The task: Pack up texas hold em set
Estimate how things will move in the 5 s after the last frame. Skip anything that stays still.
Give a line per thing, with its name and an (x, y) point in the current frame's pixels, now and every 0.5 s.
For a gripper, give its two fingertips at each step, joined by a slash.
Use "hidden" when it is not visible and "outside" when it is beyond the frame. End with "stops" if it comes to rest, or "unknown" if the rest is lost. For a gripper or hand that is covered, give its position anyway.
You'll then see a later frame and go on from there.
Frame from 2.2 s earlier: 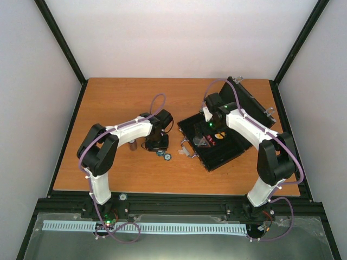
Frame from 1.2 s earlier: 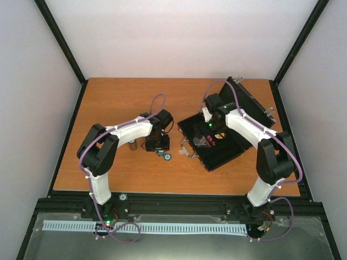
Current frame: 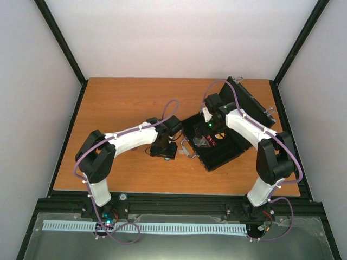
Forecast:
robot's left gripper: (160, 155)/(173, 158) (161, 160)/(174, 163) (161, 159)/(177, 161) (159, 160)/(178, 153) (165, 158)/(179, 146) (163, 161)/(176, 150) (166, 158)/(176, 149) (164, 160)/(174, 151) (164, 160)/(174, 152) (164, 160)/(172, 154) (165, 160)/(171, 156)
robot's right gripper: (196, 136)/(214, 131) (197, 136)/(215, 131) (197, 136)/(215, 131) (199, 133)/(217, 130) (200, 139)/(219, 136) (200, 143)/(218, 141) (199, 145)/(217, 142) (199, 148)/(217, 145) (199, 149)/(217, 146) stops

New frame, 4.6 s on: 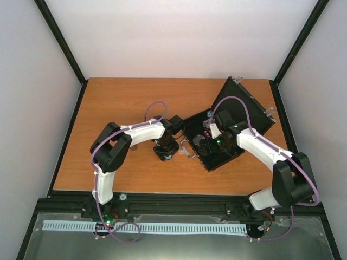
single blue poker chip: (169, 157) (168, 157) (163, 156) (156, 158) (133, 168) (134, 168) (134, 168) hidden hidden (150, 166) (182, 160)
robot's left gripper: (164, 160)/(172, 155) (164, 160)/(170, 156) (159, 156)/(166, 152) (156, 158)/(162, 155) (155, 152)/(163, 150) (137, 154)/(158, 152) (125, 170)/(145, 166) (126, 173)/(144, 169) (127, 170)/(143, 164) (130, 168)/(137, 166) (131, 165)/(140, 162)

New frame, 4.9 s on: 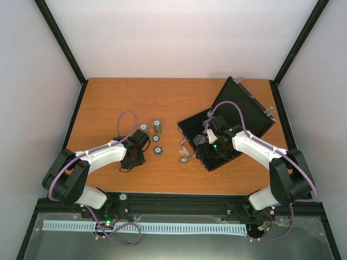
single blue poker chip: (184, 160) (176, 159) (169, 159) (165, 159) (165, 159) (165, 159) (165, 159) (164, 160) (160, 163) (159, 162) hidden
robot's left gripper: (131, 166)/(137, 164) (129, 166)/(143, 163) (143, 153)/(163, 153) (154, 155)/(173, 154) (157, 158)/(173, 156) (157, 159)/(172, 157) (161, 159)/(170, 158) (161, 159)/(168, 158) (155, 161)/(163, 160) (152, 161)/(166, 161) (153, 164)/(164, 165)

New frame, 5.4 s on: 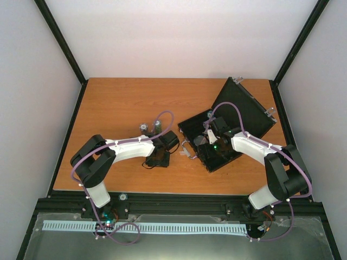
single blue poker chip: hidden hidden hidden hidden hidden (131, 162) (115, 161) (110, 160) hidden hidden hidden
robot's left gripper: (155, 164)/(163, 164) (152, 163)/(158, 163) (143, 162)/(160, 164) (145, 163)/(160, 165) (151, 162)/(158, 163) (147, 161)/(154, 162) (146, 154)/(161, 155) (146, 147)/(166, 150) (148, 151)/(167, 153) (155, 149)/(167, 151) (151, 152)/(165, 153)
robot's right gripper: (198, 156)/(216, 153) (198, 156)/(216, 153) (199, 155)/(216, 152) (199, 155)/(217, 153) (199, 156)/(217, 153) (200, 155)/(217, 152) (201, 146)/(219, 144) (201, 146)/(219, 144) (202, 147)/(220, 146) stops

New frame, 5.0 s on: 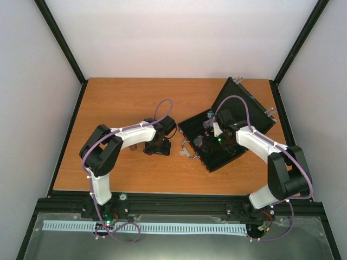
stack of blue poker chips: hidden (159, 151) (159, 151) (158, 151) (161, 148) (174, 138) (188, 119) (193, 109) (195, 105) stops
robot's left gripper: (151, 152)/(165, 153) (155, 149)/(164, 151) (152, 150)/(164, 152) (155, 151)/(162, 152) (158, 147)/(165, 148) (171, 138)/(178, 137) (186, 121)/(191, 117) (193, 108)/(197, 101) stops
robot's right gripper: (202, 149)/(220, 147) (202, 149)/(220, 148) (202, 149)/(220, 148) (202, 150)/(220, 149) (202, 150)/(219, 149) (203, 142)/(220, 141) (203, 129)/(219, 127) (191, 116)/(208, 113) (189, 109)/(206, 107) (188, 103)/(204, 101) (192, 101)/(193, 101)

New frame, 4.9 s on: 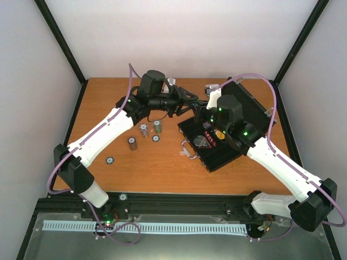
stack of blue poker chips: (196, 104) (197, 105) (200, 104) hidden hidden hidden hidden hidden hidden (209, 115) (209, 115)
robot's left gripper: (193, 105)/(197, 99) (190, 107)/(195, 100) (180, 117)/(194, 104) (173, 120)/(189, 111) (164, 131)/(182, 125) (161, 139)/(179, 134) (161, 140)/(179, 135) (162, 141)/(180, 137) (162, 142)/(180, 138) stops
robot's right gripper: (192, 101)/(193, 101) (190, 104)/(193, 103) (198, 105)/(201, 105) (206, 108)/(208, 107) (202, 114)/(204, 114) (201, 116)/(203, 116) (203, 118)/(205, 118) (205, 117)/(207, 116) (206, 118)/(208, 118) (205, 118)/(210, 117) (208, 111)/(212, 110)

